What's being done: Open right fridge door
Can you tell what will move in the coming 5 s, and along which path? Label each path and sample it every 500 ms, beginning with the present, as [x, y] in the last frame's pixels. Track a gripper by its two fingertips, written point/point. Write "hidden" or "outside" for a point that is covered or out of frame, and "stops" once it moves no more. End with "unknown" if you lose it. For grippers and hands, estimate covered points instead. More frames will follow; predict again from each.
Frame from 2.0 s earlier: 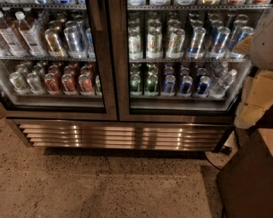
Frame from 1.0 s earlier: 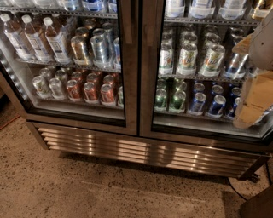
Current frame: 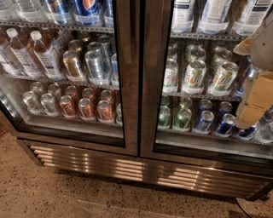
robot gripper with yellow fingers: [234, 51]/[240, 127] [232, 55]/[240, 128] [236, 63]/[243, 142] [233, 71]/[238, 157] [207, 72]/[218, 160] [190, 72]/[204, 161] [190, 72]/[206, 161] [203, 73]/[222, 161] [199, 73]/[227, 162] [194, 72]/[228, 161] [194, 72]/[228, 161]

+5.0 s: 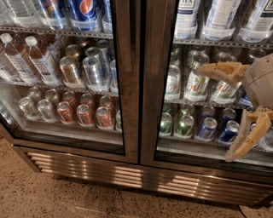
steel-framed glass fridge door: [207, 87] [207, 87] [207, 87] [207, 87] [207, 87] [207, 87] [207, 87] [207, 87] [207, 87] [228, 102] [235, 107]
robot gripper with yellow fingers: [194, 72]/[228, 161] [194, 76]/[229, 163] [194, 76]/[226, 161] [200, 74]/[224, 160] [205, 70]/[222, 156] [206, 64]/[222, 151] [206, 57]/[222, 144] [206, 51]/[222, 136] [205, 41]/[220, 121] [211, 44]/[220, 121] [213, 38]/[220, 120]

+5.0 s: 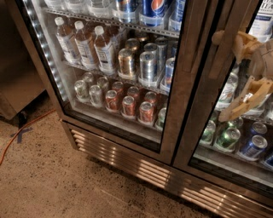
steel-framed glass fridge door: [235, 107] [235, 107] [235, 107] [234, 106] [231, 104] [228, 100] [226, 96] [225, 92] [225, 89] [226, 86] [226, 86]
robot gripper with yellow fingers: [213, 38]/[220, 120] [212, 38]/[206, 101] [212, 38]/[201, 83] [210, 42]/[200, 72] [201, 52]/[199, 72] [196, 61]/[198, 72] [197, 64]/[199, 73] [198, 66]/[200, 74] [200, 69]/[200, 74] stops

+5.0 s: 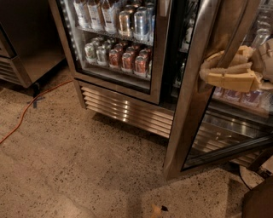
steel-framed glass fridge door: [226, 86] [226, 86] [224, 85] [219, 81] [214, 77] [196, 72] [196, 72] [195, 71] [193, 71] [192, 71] [196, 69]
robot gripper with yellow fingers: [201, 67]/[200, 73] [200, 66]/[201, 80] [198, 63]/[201, 101] [202, 52]/[210, 111] [206, 41]/[219, 121] [205, 41]/[219, 120] [205, 37]/[218, 116] [205, 36]/[216, 112] [202, 48]/[212, 116] [199, 60]/[207, 123] [198, 68]/[205, 127]

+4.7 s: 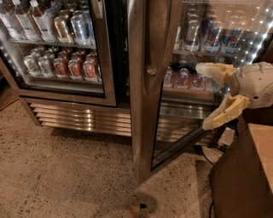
steel-framed glass fridge door: [192, 71] [198, 68] [201, 66] [204, 65] [220, 77] [219, 77] [218, 77] [220, 76] [226, 75] [219, 68] [225, 66]
robot gripper with yellow fingers: [197, 68]/[204, 127] [198, 68]/[205, 127] [198, 68]/[205, 127] [208, 66]/[210, 124] [235, 63]/[236, 118] [237, 62]/[232, 118] [238, 60]/[224, 119] [240, 59]/[219, 121] [242, 60]/[222, 122] [242, 62]/[221, 125] [242, 69]/[221, 136]

